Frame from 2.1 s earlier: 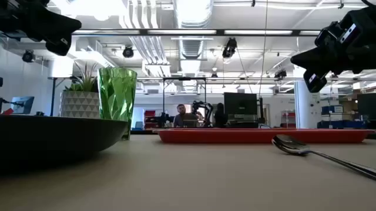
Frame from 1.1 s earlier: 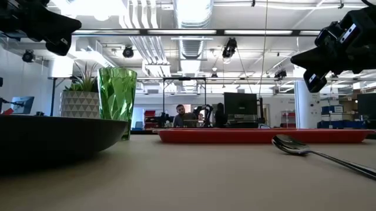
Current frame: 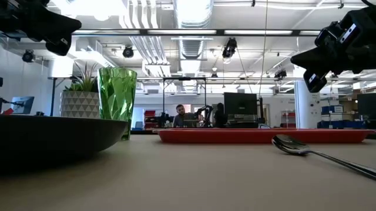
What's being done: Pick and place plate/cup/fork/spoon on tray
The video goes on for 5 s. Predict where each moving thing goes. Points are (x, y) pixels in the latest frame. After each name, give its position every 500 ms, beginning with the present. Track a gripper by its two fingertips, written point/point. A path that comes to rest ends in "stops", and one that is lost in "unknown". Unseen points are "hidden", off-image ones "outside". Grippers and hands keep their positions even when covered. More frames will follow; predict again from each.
robot's left gripper: (80, 25)/(80, 25) (80, 25)/(80, 25) outside outside outside outside (115, 21)/(119, 20) (118, 18)/(122, 16) (109, 37)/(114, 36) (116, 52)/(121, 47) (113, 66)/(120, 63)
robot's right gripper: (295, 73)/(295, 73) (294, 71)/(294, 71) (294, 71)/(294, 71) (289, 45)/(289, 45) outside outside (261, 10)/(262, 18) (258, 47)/(260, 54) (237, 36)/(238, 45) outside/(239, 3) outside

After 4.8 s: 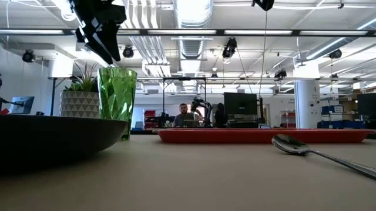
green faceted cup: (117, 103) (117, 103) (117, 103) (125, 98) (158, 79) (181, 85) (185, 92) (188, 99) (190, 103) (192, 105) (193, 107)
robot's left gripper: (113, 63)/(119, 59) (112, 70)/(119, 68) (114, 85)/(119, 86) (120, 87)/(120, 87) (157, 52)/(157, 52) (176, 74)/(176, 74) (174, 84)/(174, 84) (180, 88)/(180, 88) (183, 94)/(183, 93) (184, 96)/(184, 96) (186, 95)/(188, 94)

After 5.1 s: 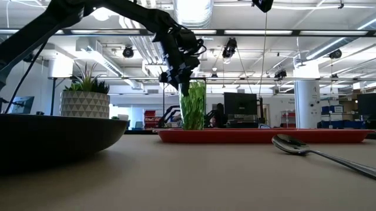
robot's left gripper: (186, 94)/(188, 93) (178, 66)/(182, 63) (130, 18)/(132, 12) outside outside stops
robot's right gripper: outside outside (255, 2)/(254, 10) (324, 9)/(327, 19) outside outside outside outside outside outside outside

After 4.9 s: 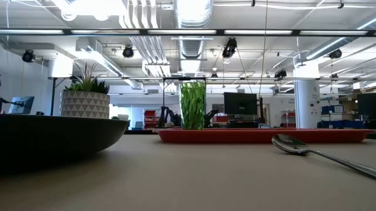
metal fork: hidden (348, 125) (311, 105) (321, 97) (327, 94) (316, 107) (313, 117) (313, 124) (311, 128) (310, 132) (308, 134)
robot's right gripper: outside (370, 134)/(370, 134) (307, 109)/(307, 109) (327, 93)/(327, 93) (330, 103)/(330, 103) (313, 114)/(313, 114) (300, 117)/(300, 117) (309, 133)/(309, 133) (306, 142)/(306, 142) (304, 142)/(304, 142) (301, 141)/(304, 142)

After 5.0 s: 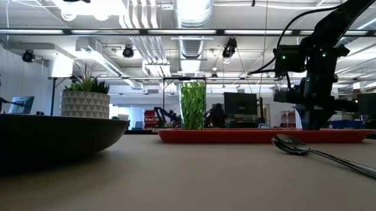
metal spoon: (323, 156) (323, 156) (323, 156) (323, 156) (323, 156) (323, 156) (323, 156) (323, 156) (323, 156) (325, 154) (313, 132)
robot's right gripper: (301, 141)/(304, 142) (280, 116)/(283, 117) (260, 41)/(262, 45) (302, 17)/(306, 23) (327, 34)/(333, 44) (329, 63)/(350, 84) (320, 127)/(347, 142) (287, 129)/(318, 141) (291, 139)/(328, 150) (304, 148)/(327, 154) (324, 161)/(324, 161)

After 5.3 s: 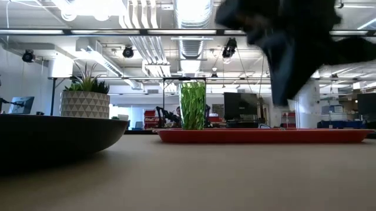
metal spoon: (290, 102) (281, 81) (272, 60) (274, 88) (281, 116) (287, 125) (285, 130) stops
robot's right gripper: (280, 101)/(280, 101) (284, 31)/(284, 31) (276, 53)/(276, 53) (276, 97)/(276, 97) (281, 125)/(281, 125) (281, 130)/(281, 130) (278, 140)/(278, 140) (279, 142)/(279, 142) (276, 141)/(276, 141) (271, 136)/(271, 136) (279, 138)/(279, 138)

